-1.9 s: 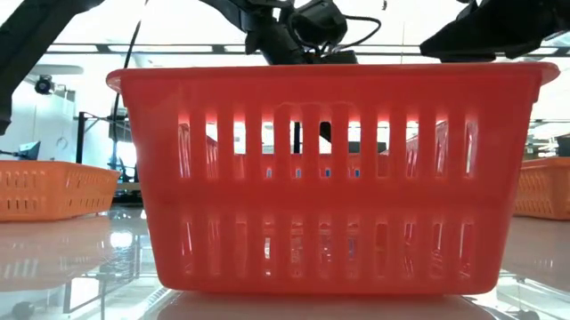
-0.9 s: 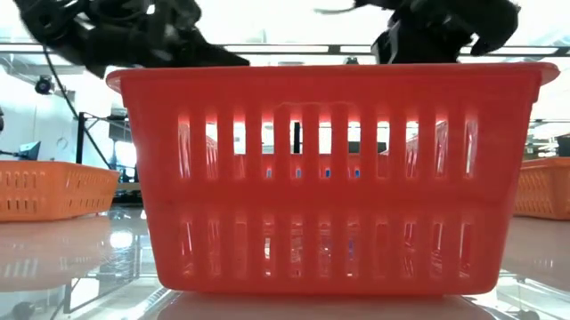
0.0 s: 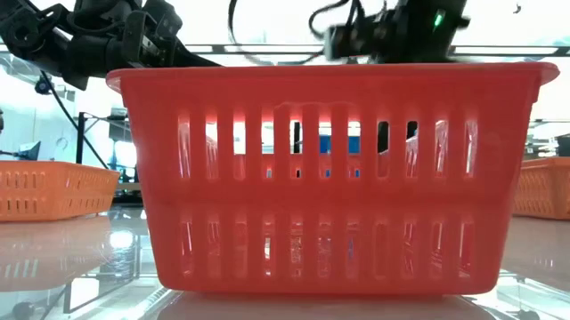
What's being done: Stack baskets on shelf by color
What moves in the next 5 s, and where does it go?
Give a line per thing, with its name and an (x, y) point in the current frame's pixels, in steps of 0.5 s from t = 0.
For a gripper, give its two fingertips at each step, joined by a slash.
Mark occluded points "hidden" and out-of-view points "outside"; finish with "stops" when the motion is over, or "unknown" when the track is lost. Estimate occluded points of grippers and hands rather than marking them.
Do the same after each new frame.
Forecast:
orange slotted basket: (46, 190) (46, 190) (46, 190) (46, 190) (46, 190) (46, 190) (46, 190) (46, 190) (46, 190) (48, 190) (87, 184)
blue slotted basket: (351, 158) hidden hidden (353, 164) (354, 180) (354, 188) stops
robot's left gripper: (231, 73)/(231, 73) (231, 73)/(231, 73) (231, 70)/(231, 70) (231, 67)/(231, 67) (232, 65)/(232, 65) (232, 64)/(232, 64) (221, 84)/(221, 84) (128, 109)/(121, 105) (36, 133)/(12, 133) (12, 169)/outside (59, 150)/(59, 150)
robot's right gripper: (378, 160)/(378, 160) (376, 96)/(376, 96) (363, 129)/(363, 129) (362, 164)/(362, 164) (362, 162)/(361, 161) (359, 142)/(359, 142) (364, 123)/(364, 123) (364, 113)/(364, 113) (363, 112)/(363, 112) (366, 109)/(366, 109) (365, 101)/(365, 101)

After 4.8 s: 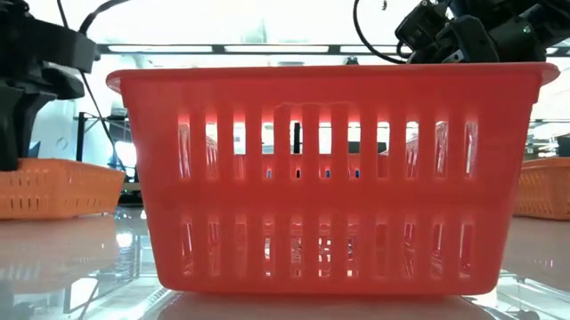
orange slotted basket: (52, 188) (140, 177) (228, 166) (300, 161) (307, 187) (307, 187) (307, 187) (307, 187) (347, 133) (479, 118) (555, 122)
robot's left gripper: (10, 167)/(9, 167) (203, 101)/(203, 101) (295, 123)/(295, 123) (314, 121)/(314, 121) (295, 72)/(295, 70) (231, 50)/(231, 50) (205, 76)/(205, 76) (191, 61)/(191, 61) (186, 69)/(186, 69) stops
robot's right gripper: (365, 105)/(365, 105) (368, 72)/(368, 72) (382, 49)/(382, 49) (384, 39)/(384, 39) (381, 42)/(381, 43) (368, 58)/(366, 66) (327, 124)/(335, 130) (329, 195)/(334, 193) (361, 156)/(361, 156) (512, 76)/(512, 76) outside

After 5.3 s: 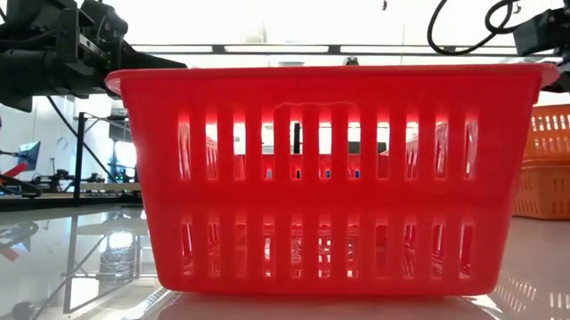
red slotted basket: (330, 178) (330, 178) (330, 178) (330, 178) (330, 178) (330, 178) (354, 177) (385, 177) (410, 177) (414, 183) (417, 189)
orange slotted basket: (552, 142) (552, 140) (552, 139) (549, 146) (547, 172) (542, 181) stops
robot's right gripper: outside outside outside outside outside/(565, 123) (405, 66)/(402, 75) (318, 108)/(317, 130) (339, 184)/(338, 186) (382, 148)/(382, 148) (407, 173)/(407, 173) (391, 144)/(389, 142)

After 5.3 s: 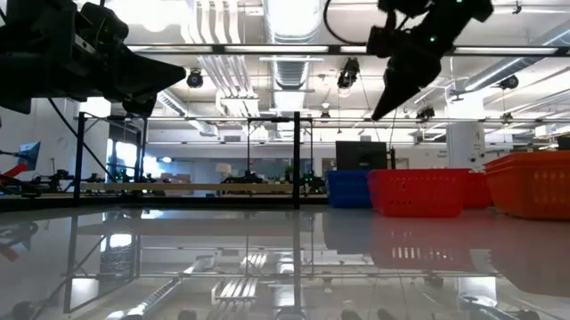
red slotted basket: (419, 192) (419, 192) (419, 192) (418, 186) (416, 156) (431, 112) (455, 108) (457, 136) (451, 161) (451, 171) (452, 181)
robot's left gripper: (184, 72)/(184, 72) (184, 76)/(184, 76) (185, 79)/(185, 79) (185, 79)/(185, 79) (185, 78)/(185, 78) (185, 79)/(185, 79) (185, 79)/(185, 79) (185, 78)/(185, 78) (185, 78)/(185, 78) (185, 78)/(185, 78) (185, 84)/(185, 84)
robot's right gripper: (373, 119)/(373, 119) (364, 106)/(364, 106) (392, 131)/(391, 135) (427, 185)/(422, 178) (428, 170)/(428, 170) (445, 79)/(445, 79) (473, 101)/(473, 101) (474, 128)/(474, 128) (466, 151)/(466, 151) (466, 164)/(463, 162) (452, 141)/(449, 141)

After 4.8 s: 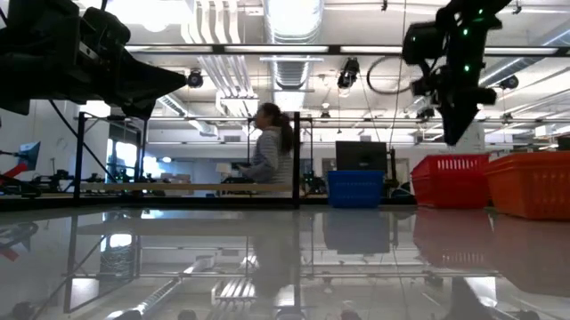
red slotted basket: (452, 177) (452, 187) (452, 187) (454, 175) (432, 130) (356, 127) (264, 167) (227, 183) stops
red slotted basket: (453, 190) (453, 190) (453, 190) (454, 179) (431, 135) (354, 133) (263, 173) (227, 188) stops
robot's left gripper: (185, 80)/(185, 80) (185, 84)/(185, 84) (185, 84)/(185, 84) (185, 84)/(185, 84) (185, 84)/(185, 84) (185, 83)/(185, 83) (183, 82)/(183, 82) (179, 82)/(179, 82) (197, 67)/(197, 67) (229, 104)/(227, 99) (241, 139)/(237, 135)
robot's right gripper: (450, 145)/(447, 143) (463, 158)/(460, 157) (458, 182)/(455, 179) (453, 183)/(453, 183) (429, 114)/(429, 114) (348, 131)/(348, 132) (230, 185)/(231, 185) (256, 134)/(255, 134) (306, 106)/(306, 106) (352, 113)/(352, 113) (363, 112)/(363, 112)

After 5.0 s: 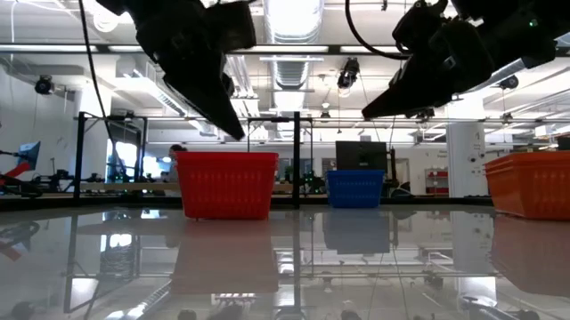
red slotted basket: (227, 183) (225, 183) (215, 170) (173, 101) (167, 118) (157, 153) (153, 158) (150, 160) stops
red slotted basket: (227, 188) (225, 188) (215, 175) (174, 106) (167, 122) (157, 157) (153, 161) (150, 164) stops
robot's left gripper: (240, 136)/(237, 132) (227, 179)/(222, 178) (209, 164)/(209, 164) (166, 89)/(166, 89) (158, 110)/(158, 110) (148, 151)/(148, 151) (144, 156)/(144, 156) (138, 157)/(137, 157) (138, 156)/(135, 157) (138, 142)/(135, 144) (140, 124)/(137, 126)
robot's right gripper: (364, 113)/(364, 113) (362, 108)/(362, 108) (362, 102)/(362, 102) (361, 101)/(361, 101) (361, 99)/(361, 99) (361, 99)/(361, 99) (360, 107)/(360, 107) (360, 106)/(360, 106) (360, 106)/(360, 106) (359, 103)/(359, 103) (357, 99)/(357, 99)

